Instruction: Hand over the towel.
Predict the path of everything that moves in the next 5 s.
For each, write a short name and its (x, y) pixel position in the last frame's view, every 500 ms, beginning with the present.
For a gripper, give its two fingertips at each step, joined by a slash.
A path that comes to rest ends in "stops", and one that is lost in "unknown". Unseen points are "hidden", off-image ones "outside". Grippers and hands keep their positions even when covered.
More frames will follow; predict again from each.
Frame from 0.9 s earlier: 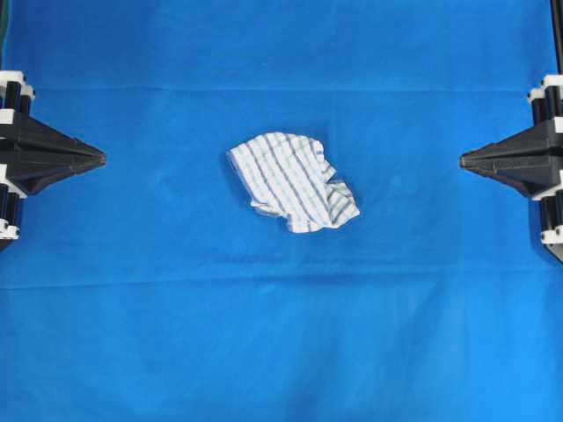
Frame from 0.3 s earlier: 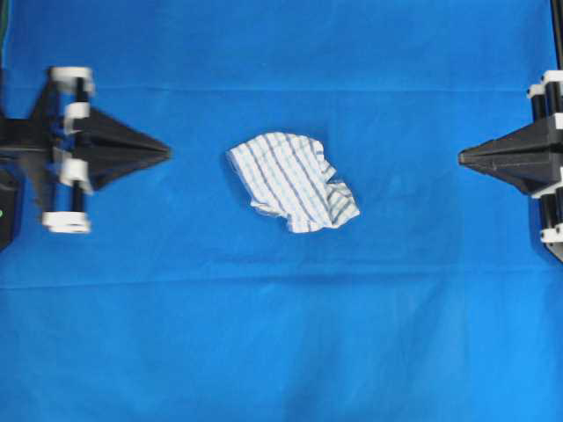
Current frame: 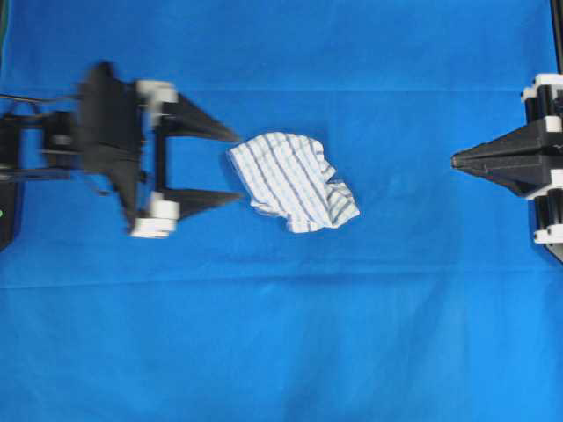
white towel with blue stripes: (291, 182) (291, 182) (292, 181) (306, 179) (305, 162) (290, 157) (287, 156) (282, 160) (277, 163) (276, 161) (283, 160)
robot's left gripper: (241, 131)/(242, 199) (317, 170)/(320, 230) (313, 184)/(315, 237) (319, 195)/(319, 203) (297, 156)/(297, 167) (267, 148)/(267, 160) (268, 149)/(267, 160) (270, 151)/(269, 162) (271, 152)/(270, 164) (273, 152)/(273, 164) (251, 110)/(247, 199)
robot's right gripper: (447, 183)/(445, 163) (441, 188)/(439, 168) (435, 191)/(432, 171) (435, 191)/(432, 171) (439, 189)/(436, 169) (441, 185)/(438, 164) (371, 218)/(364, 138) (243, 226)/(239, 145) (228, 206)/(227, 171) (229, 206)/(227, 172) (242, 205)/(241, 172)

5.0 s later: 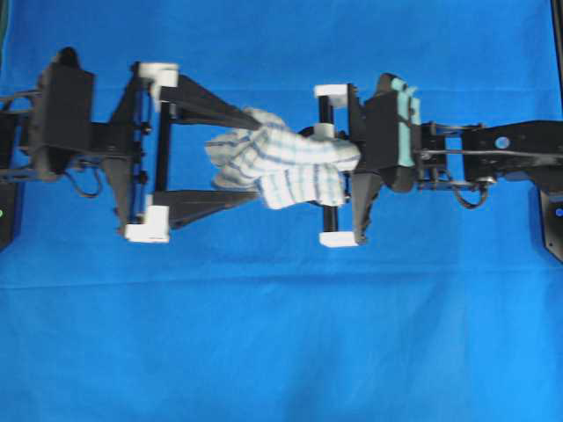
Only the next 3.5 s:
white towel with blue stripes: (281, 160) (304, 165) (291, 181) (273, 195) (263, 194) (234, 198) stops
robot's left gripper: (257, 110)/(254, 200) (173, 96)/(167, 190) (177, 100)/(171, 192) (178, 103)/(172, 194) (179, 104)/(173, 194) (183, 106)/(177, 196) (190, 111)/(185, 199) (110, 100)/(101, 192)
robot's right gripper: (240, 205)/(238, 172) (276, 207)/(274, 174) (273, 225)/(272, 198) (281, 232)/(281, 209) (283, 244)/(284, 189) (300, 206)/(299, 132) (353, 197)/(349, 115) (417, 193)/(413, 111)

